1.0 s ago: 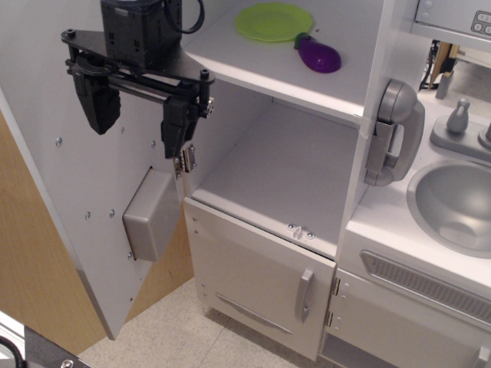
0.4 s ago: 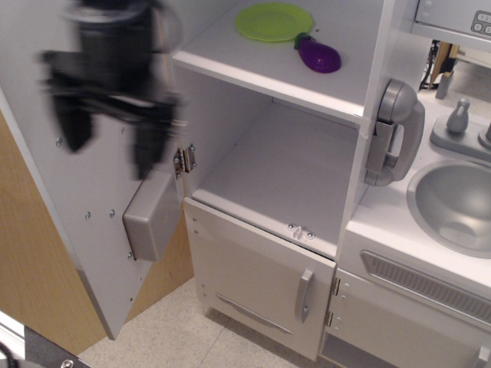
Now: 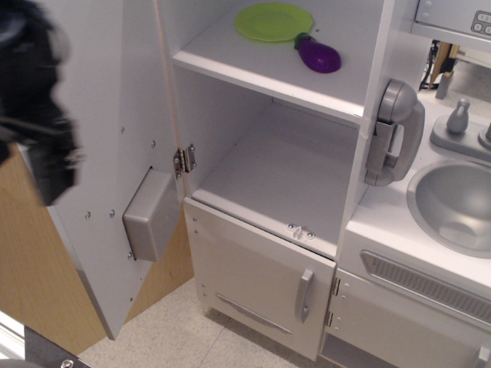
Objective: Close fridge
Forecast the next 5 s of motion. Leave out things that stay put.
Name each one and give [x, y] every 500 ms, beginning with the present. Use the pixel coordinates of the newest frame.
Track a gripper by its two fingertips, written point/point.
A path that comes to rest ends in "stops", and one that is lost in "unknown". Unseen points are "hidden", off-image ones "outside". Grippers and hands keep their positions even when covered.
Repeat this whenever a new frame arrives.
white upper fridge door: [100, 134] [100, 134] [100, 134] [103, 134] [119, 134] [178, 136] [226, 132] [237, 129] [239, 128] [250, 125] [262, 120]
black robot gripper: [0, 170]/[48, 205] outside outside outside [0, 184]/[18, 212] [63, 177]/[110, 202] [93, 153]/[148, 175] [111, 107]/[167, 120] [137, 80]/[192, 90] [156, 70]/[210, 79] [170, 61]/[225, 70]

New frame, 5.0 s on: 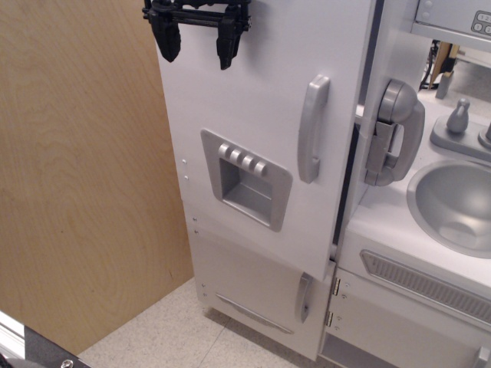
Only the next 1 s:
black robot gripper: [170, 61]/[225, 70] [166, 75]/[221, 84] [163, 89]/[217, 98]

